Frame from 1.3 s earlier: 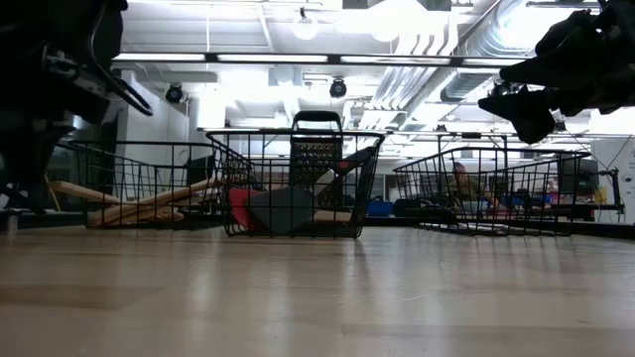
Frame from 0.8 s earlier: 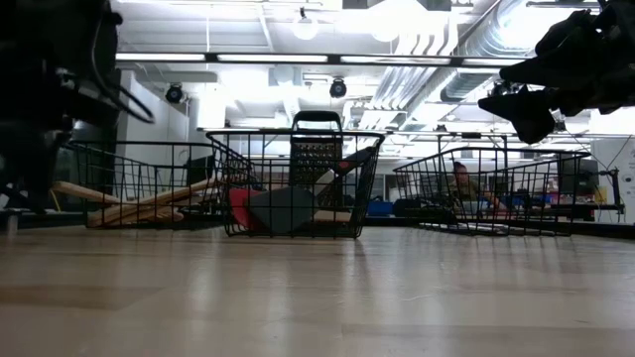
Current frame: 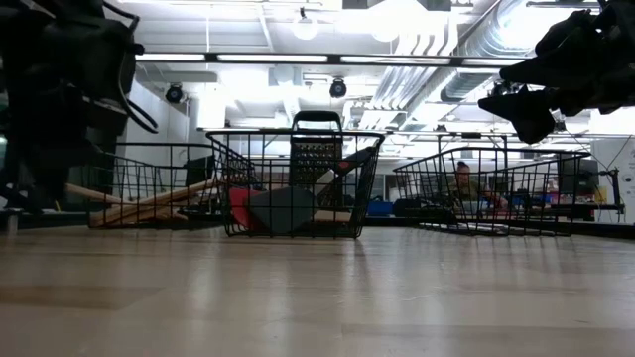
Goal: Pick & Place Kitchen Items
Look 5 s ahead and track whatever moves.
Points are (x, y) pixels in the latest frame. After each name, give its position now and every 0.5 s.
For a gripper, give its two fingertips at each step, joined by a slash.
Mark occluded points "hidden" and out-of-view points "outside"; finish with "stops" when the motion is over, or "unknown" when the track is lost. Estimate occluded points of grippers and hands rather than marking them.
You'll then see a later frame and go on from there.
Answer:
wooden spoon: (121, 201) (121, 200) (133, 187) (133, 201) (125, 203) stops
robot's left gripper: (74, 192)/(74, 192) (75, 190)/(75, 190) (84, 166)/(84, 166) (99, 148)/(99, 148) (112, 160)/(112, 160) (195, 100)/(195, 100) (180, 98)/(180, 98) (153, 90)/(153, 90) (146, 89)/(146, 89) stops

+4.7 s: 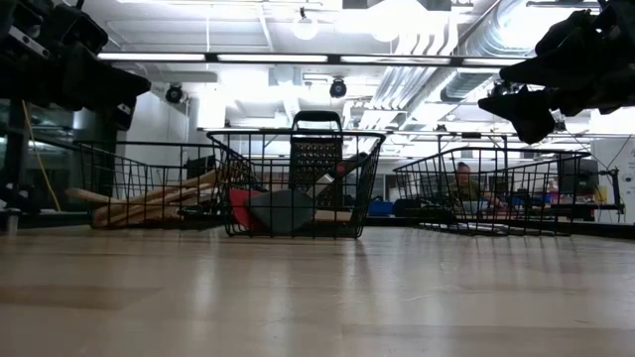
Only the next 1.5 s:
robot's right gripper: (499, 79)/(481, 104) (503, 64)/(483, 90) (510, 41)/(488, 71) (510, 41)/(488, 71)

